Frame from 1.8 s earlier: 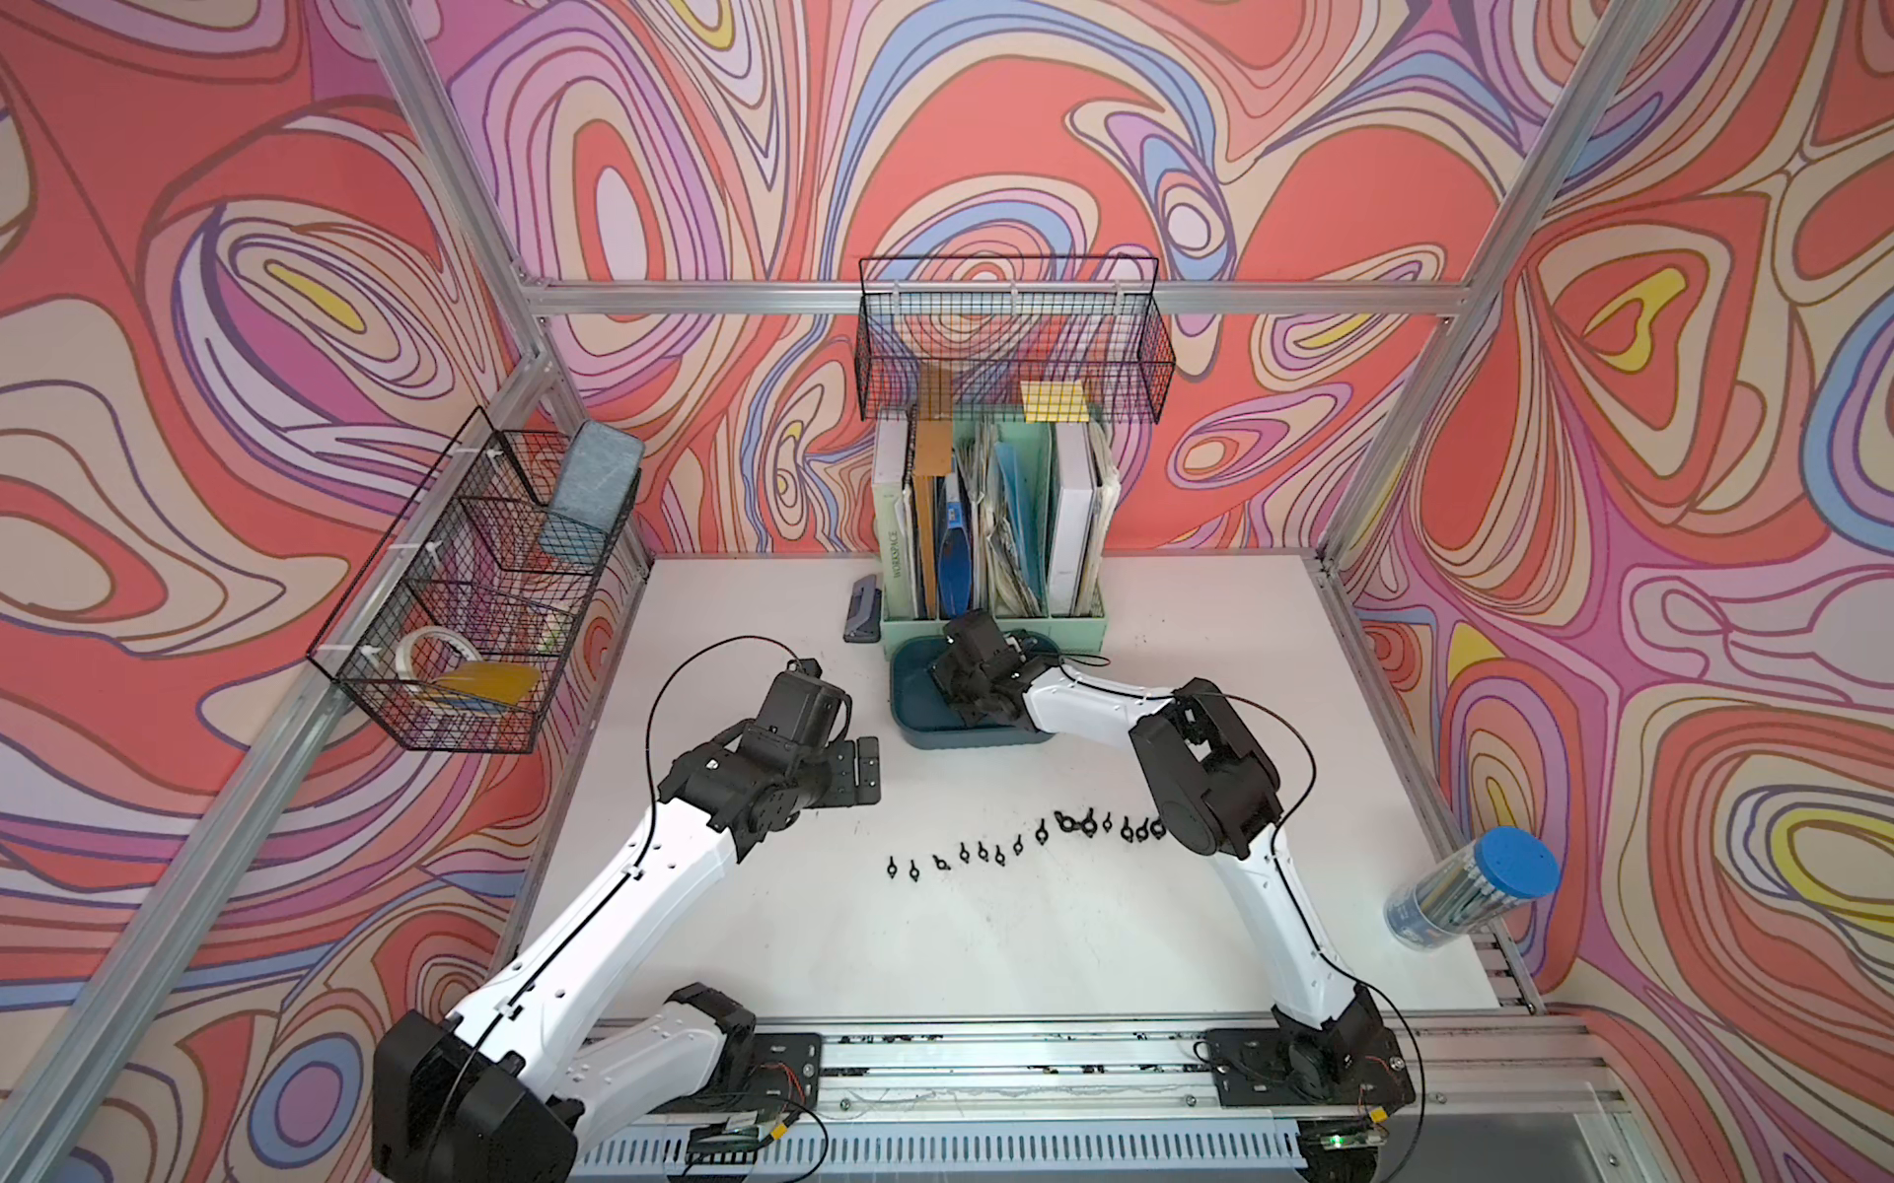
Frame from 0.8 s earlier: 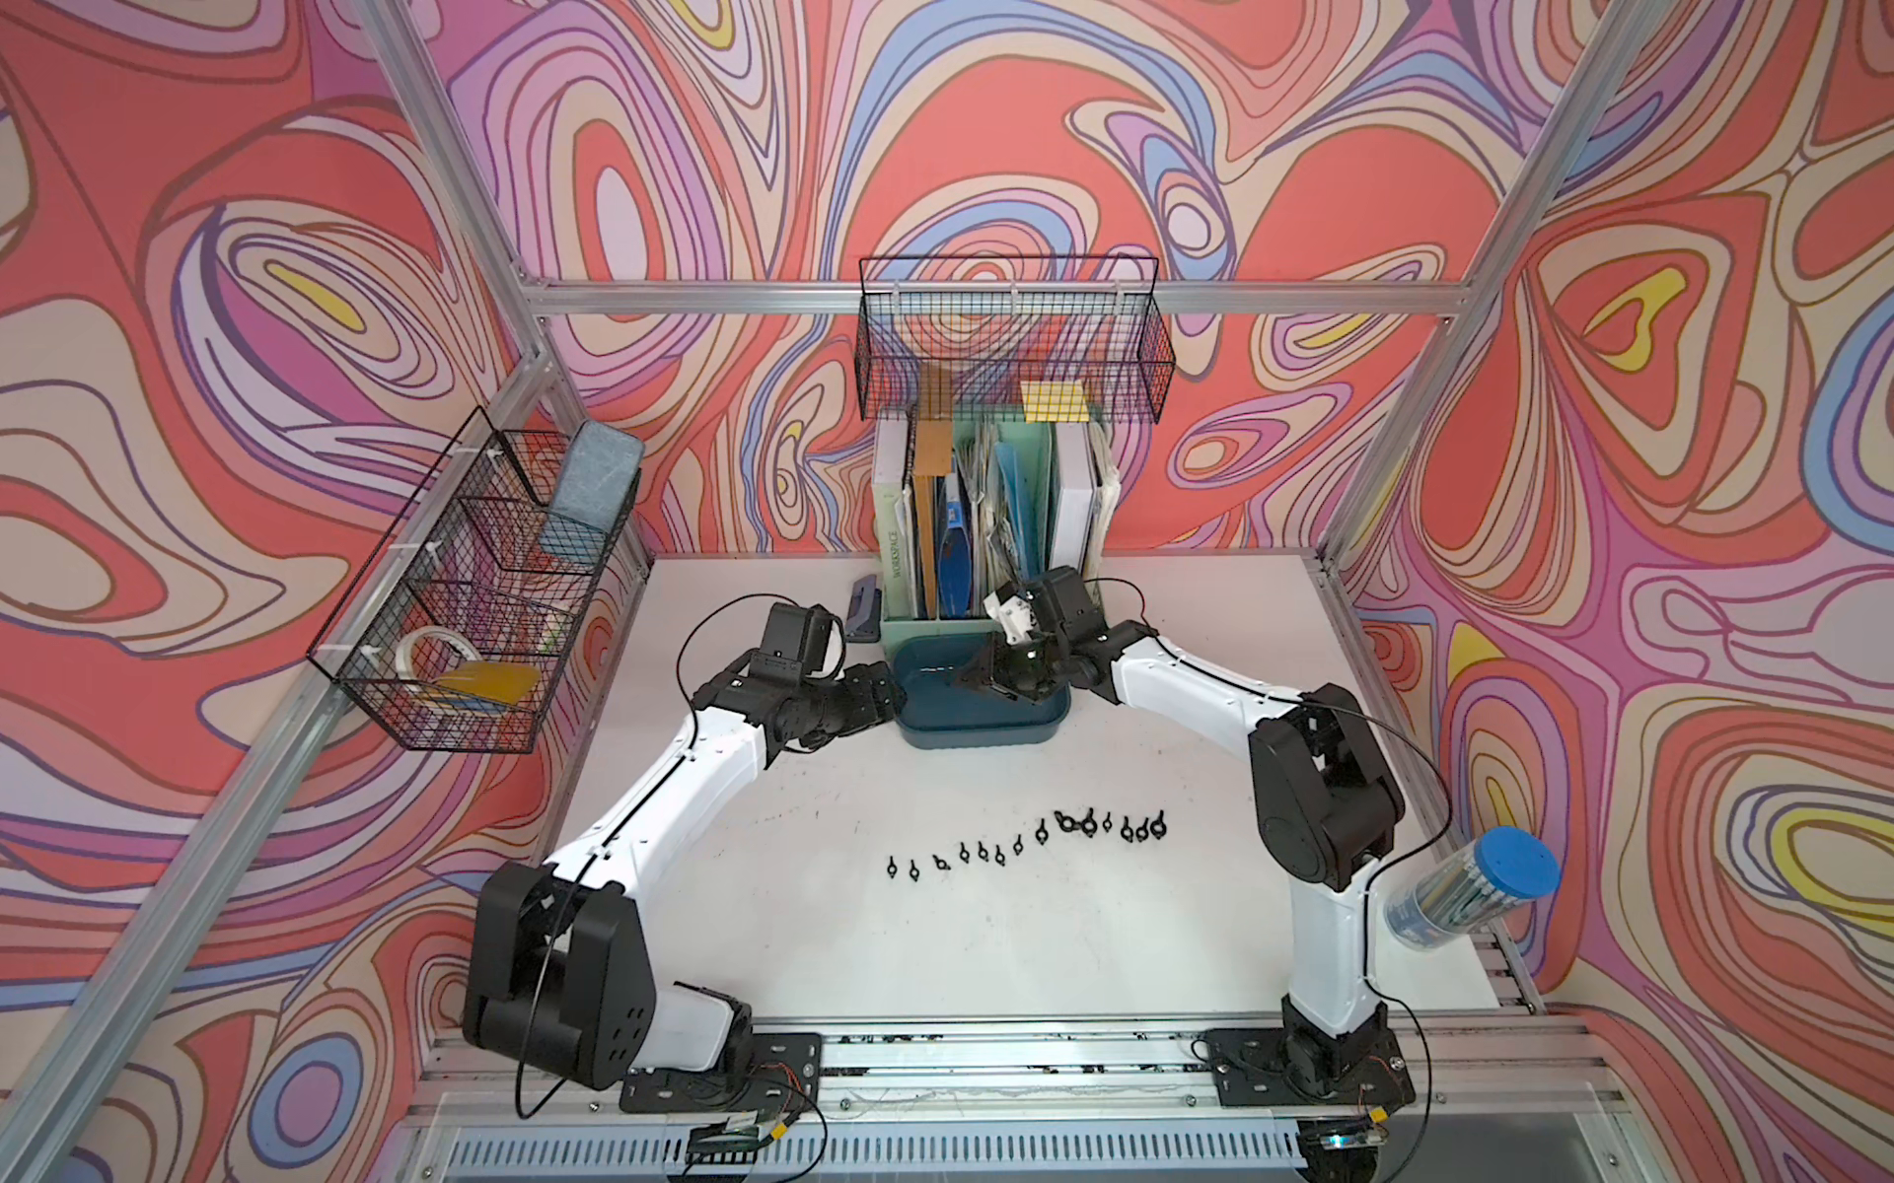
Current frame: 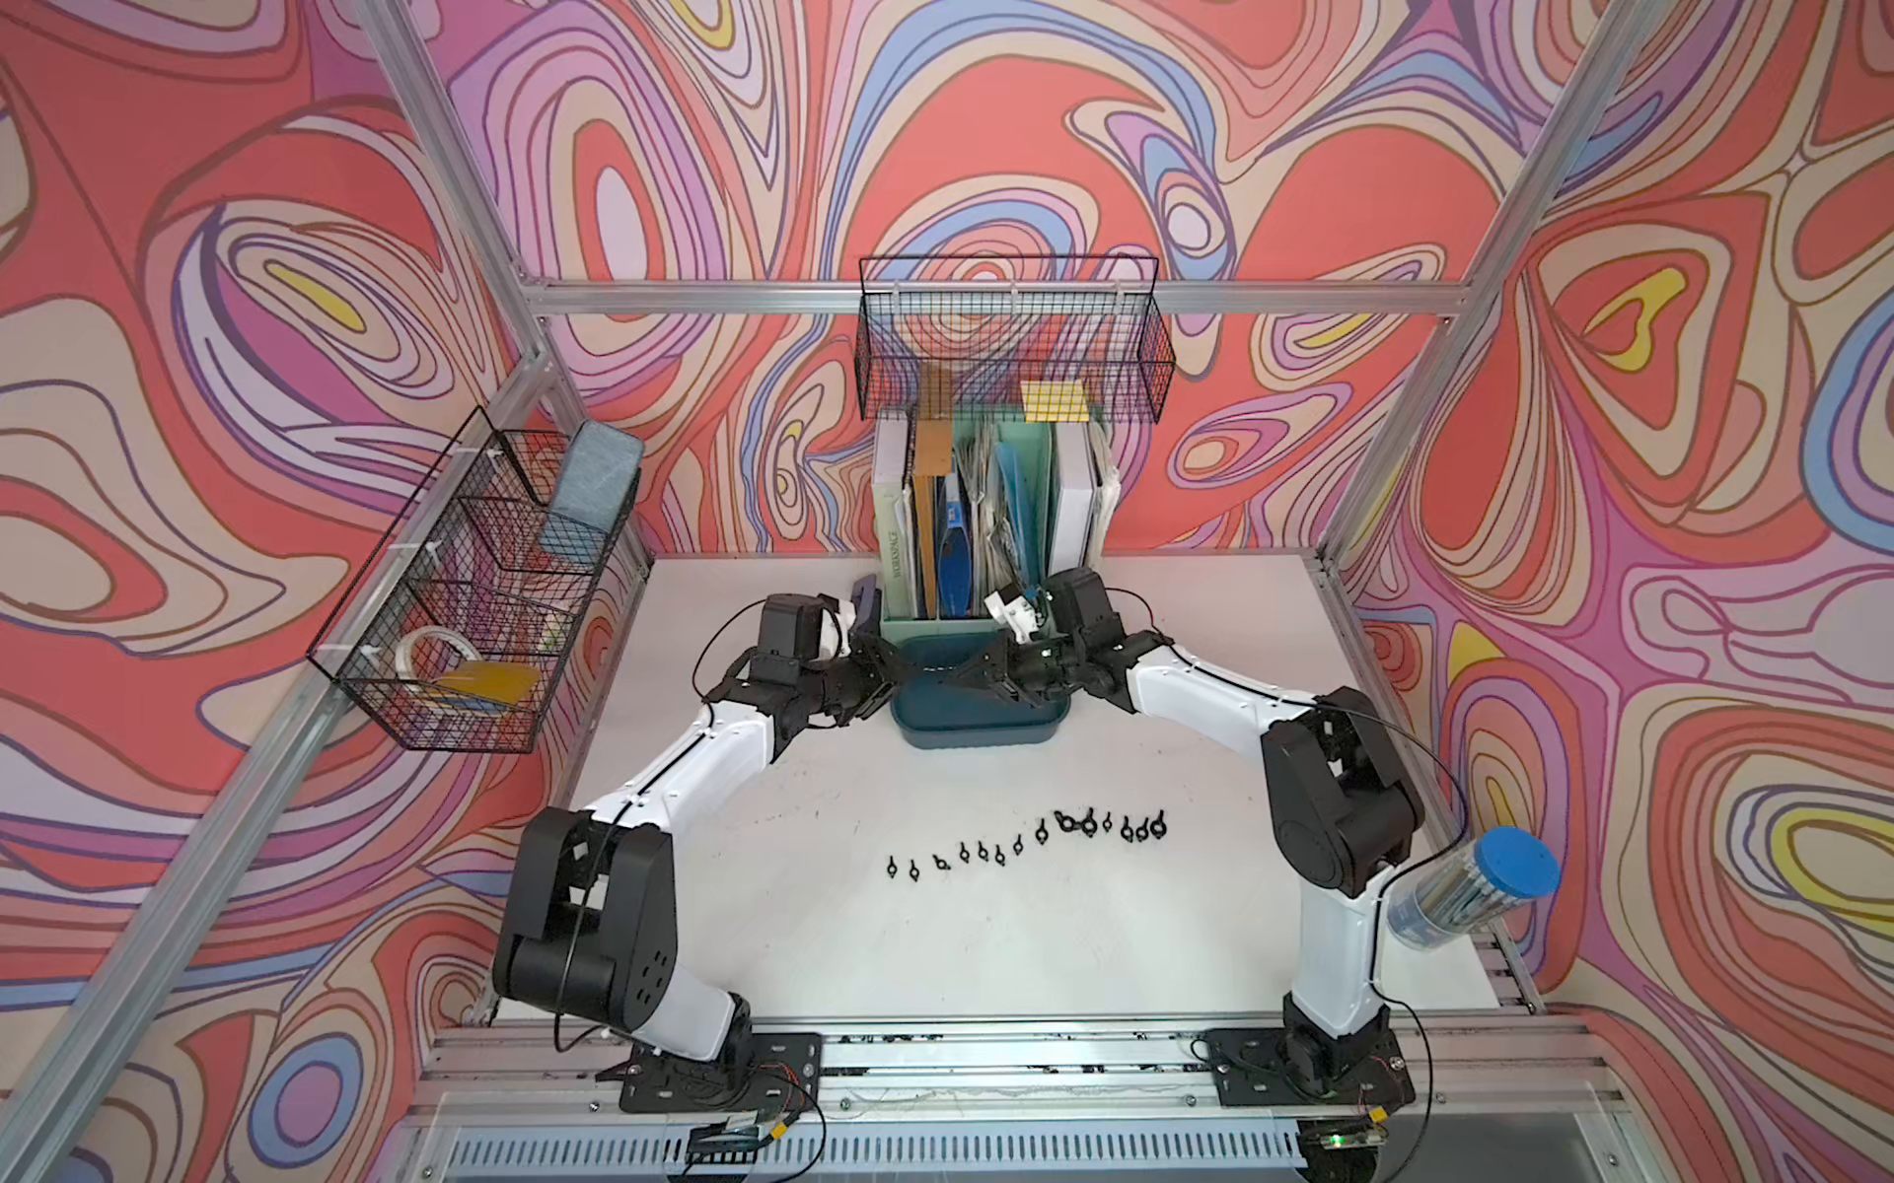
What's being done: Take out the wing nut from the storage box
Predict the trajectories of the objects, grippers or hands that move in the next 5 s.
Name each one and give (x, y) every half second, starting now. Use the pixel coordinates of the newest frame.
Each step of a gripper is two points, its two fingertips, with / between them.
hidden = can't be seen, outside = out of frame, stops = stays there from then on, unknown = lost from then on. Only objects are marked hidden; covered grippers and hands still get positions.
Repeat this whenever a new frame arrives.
robot's left gripper: (907, 683)/(924, 665) (921, 675)/(931, 659) (927, 667)/(931, 659) (930, 665)/(931, 663) (931, 663)/(932, 661) (937, 663)/(939, 658) (923, 673)/(928, 663) (861, 696)/(889, 663) (841, 719)/(884, 674) stops

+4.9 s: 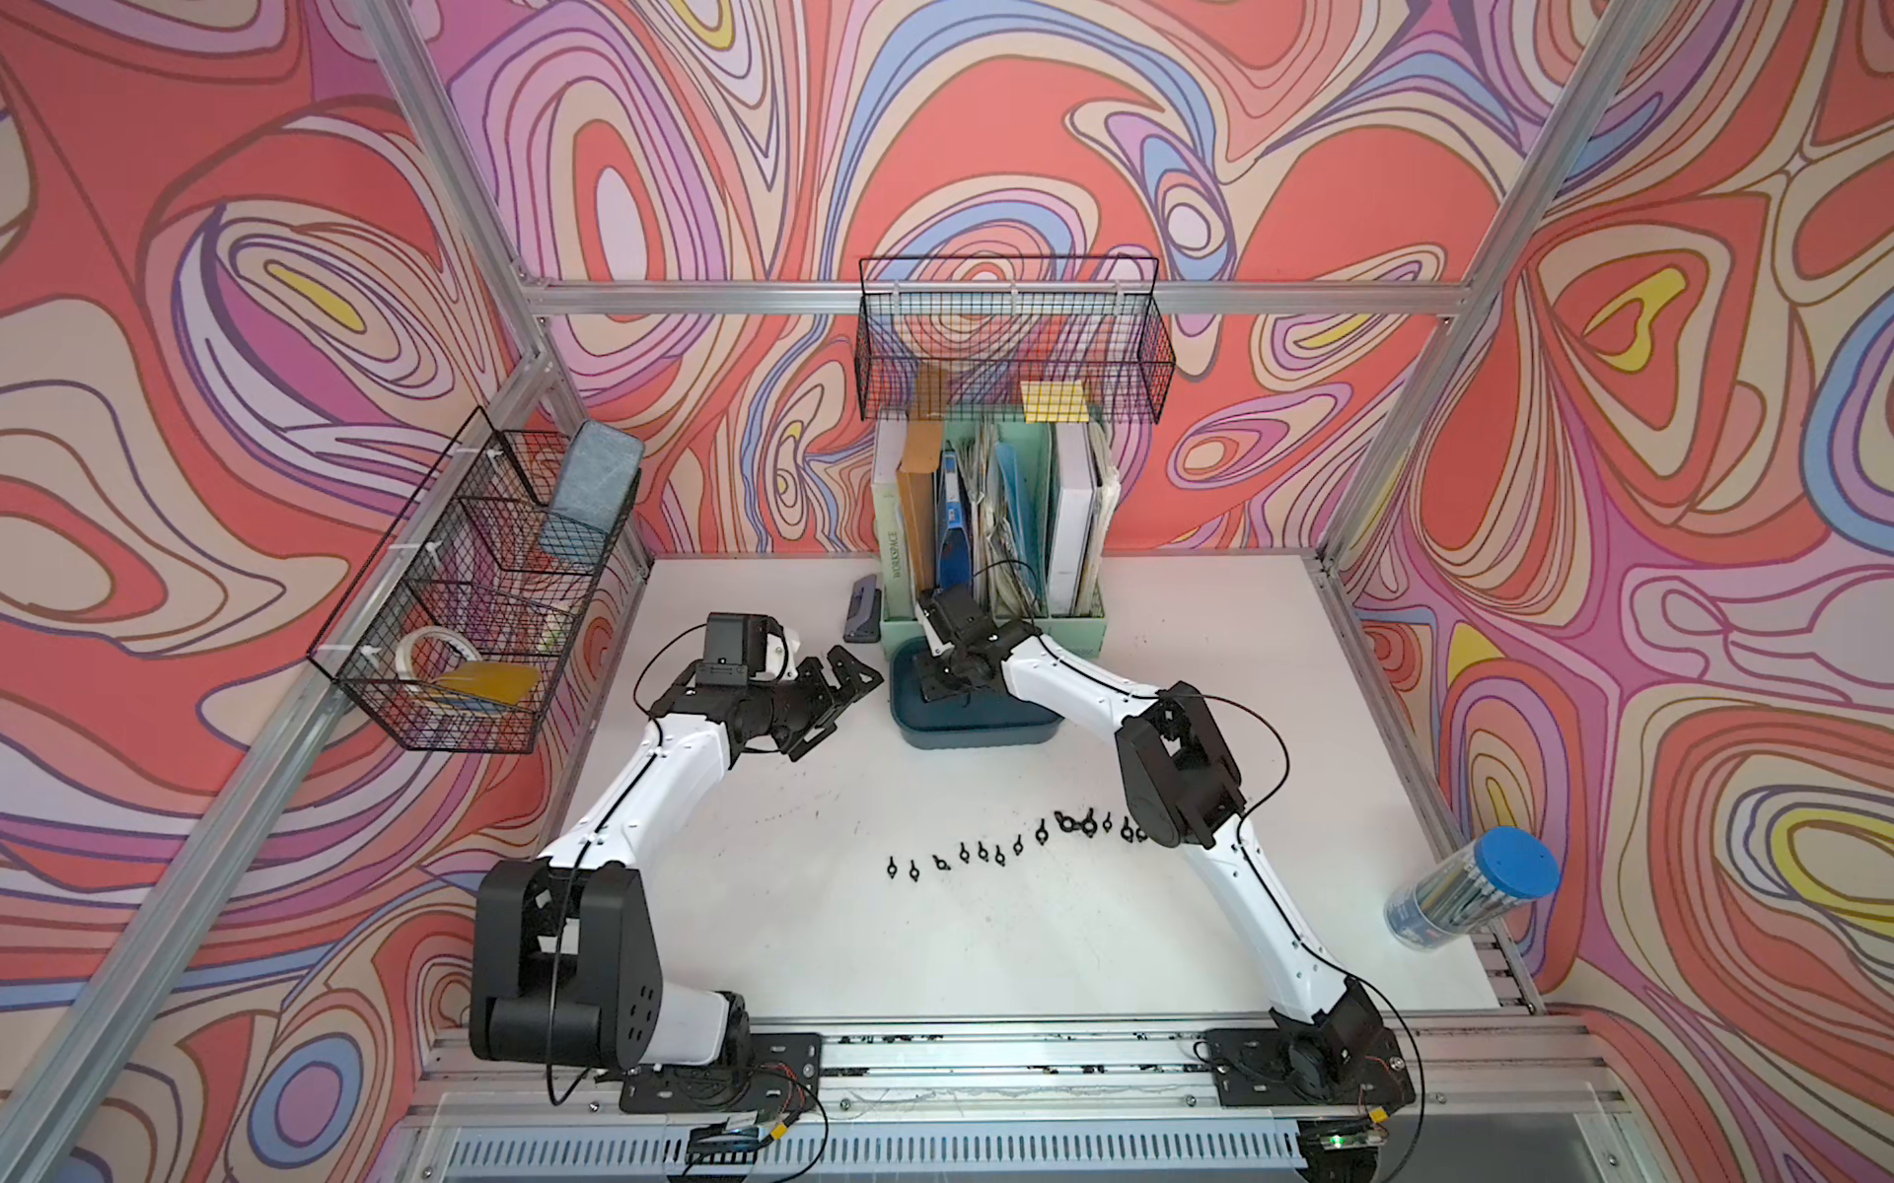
black wing nut: (941, 701) (941, 701) (938, 671) (906, 679) (896, 680) (893, 680) (886, 696) (874, 734) (864, 781) hidden (867, 867)
robot's left gripper: (836, 725)/(880, 679) (836, 723)/(879, 678) (864, 681)/(884, 655) (890, 675)/(902, 658) (894, 668)/(903, 655) (902, 676)/(908, 668) (905, 673)/(906, 671) (877, 718)/(879, 716) (864, 797)/(867, 796) (871, 847)/(874, 847) (865, 856)/(881, 856)
robot's right gripper: (929, 679)/(931, 678) (937, 685)/(937, 685) (935, 662)/(936, 662) (914, 690)/(914, 690) (907, 686)/(907, 686) (907, 683)/(907, 683) (904, 682)/(912, 682) (920, 696)/(967, 696) (934, 691)/(995, 692) (947, 692)/(1009, 693) (949, 691)/(1011, 693)

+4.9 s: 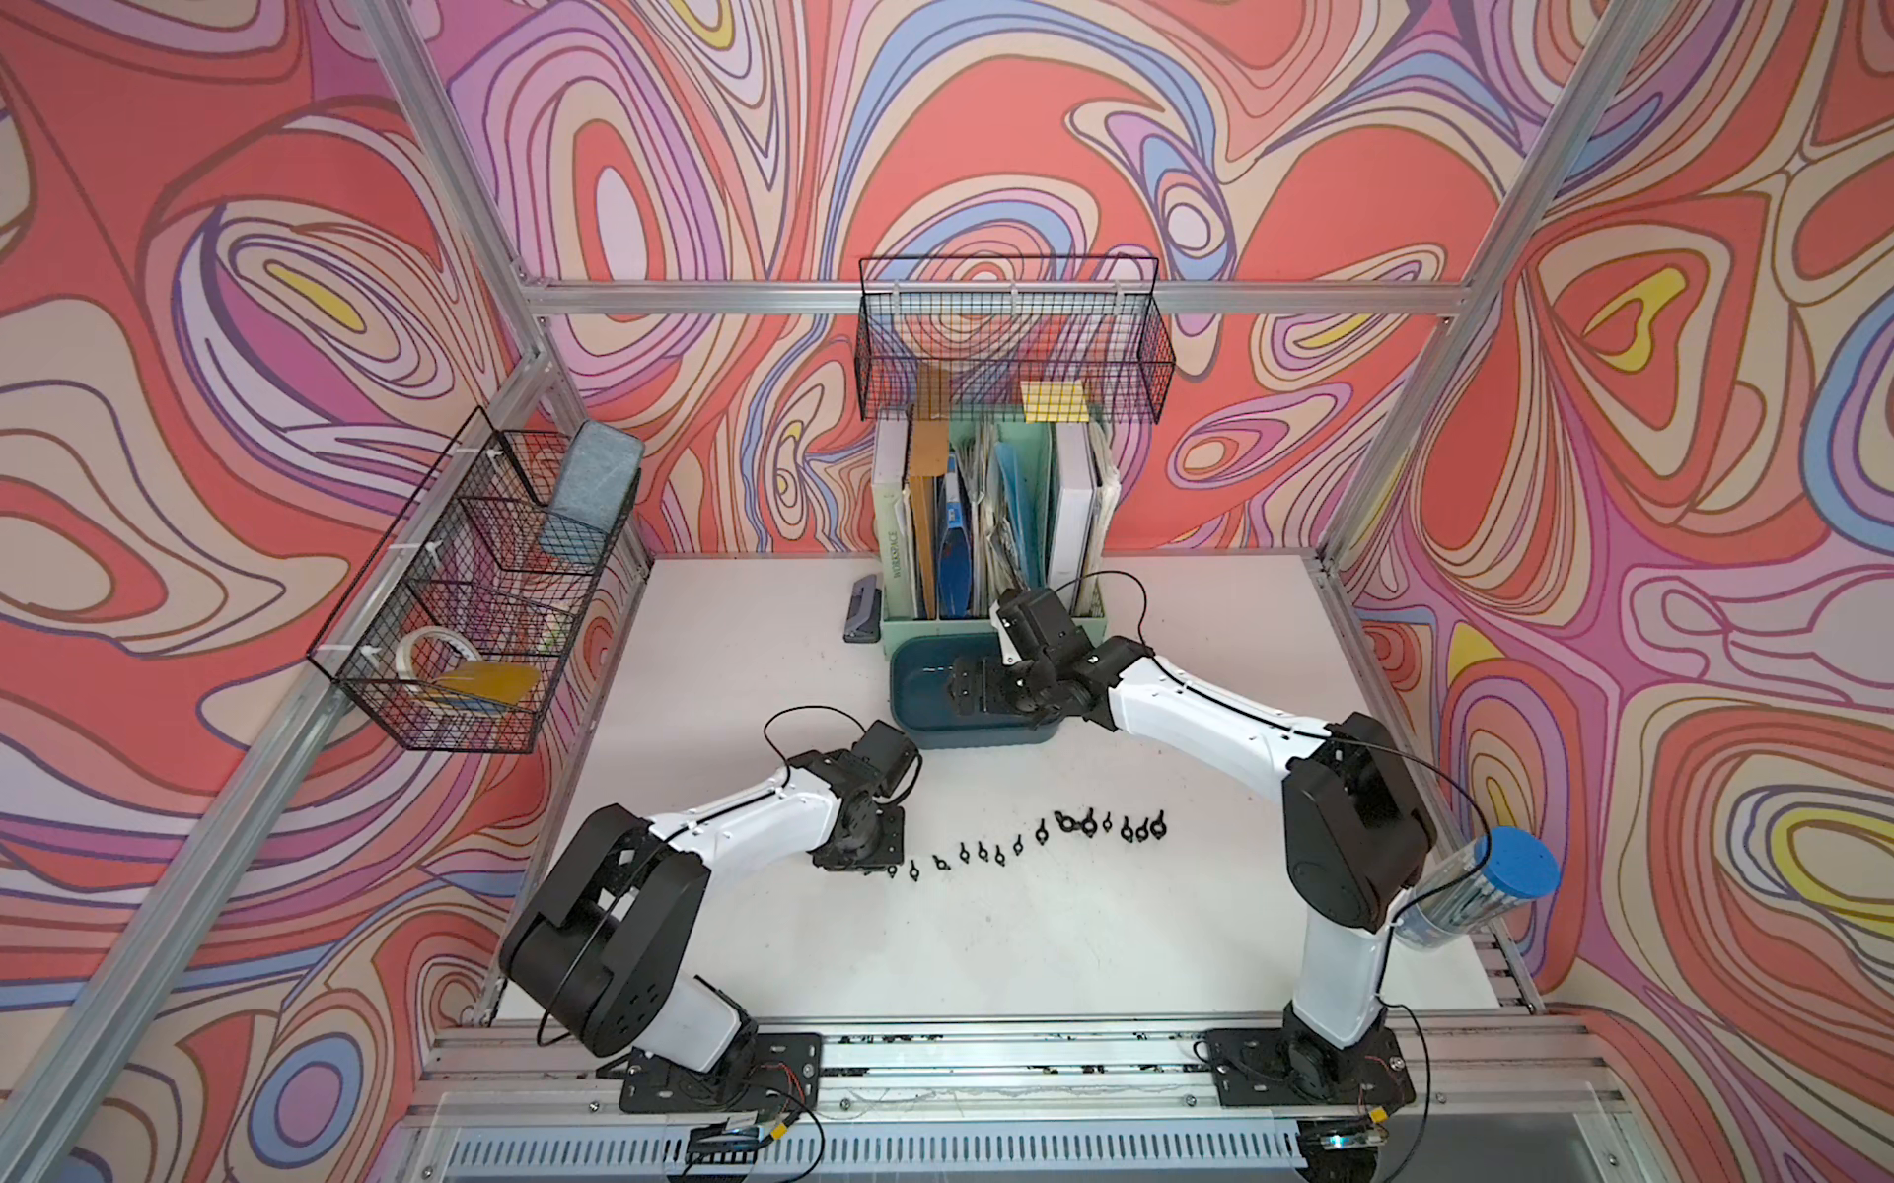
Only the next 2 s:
robot's left gripper: (867, 857)/(879, 856) (852, 826)/(891, 824) (746, 737)/(817, 709) (659, 770)/(728, 738) (718, 737)/(788, 729)
robot's right gripper: (949, 691)/(1011, 693) (976, 674)/(1041, 678) (1084, 666)/(1156, 669) (1177, 665)/(1250, 670) (1188, 685)/(1259, 687)

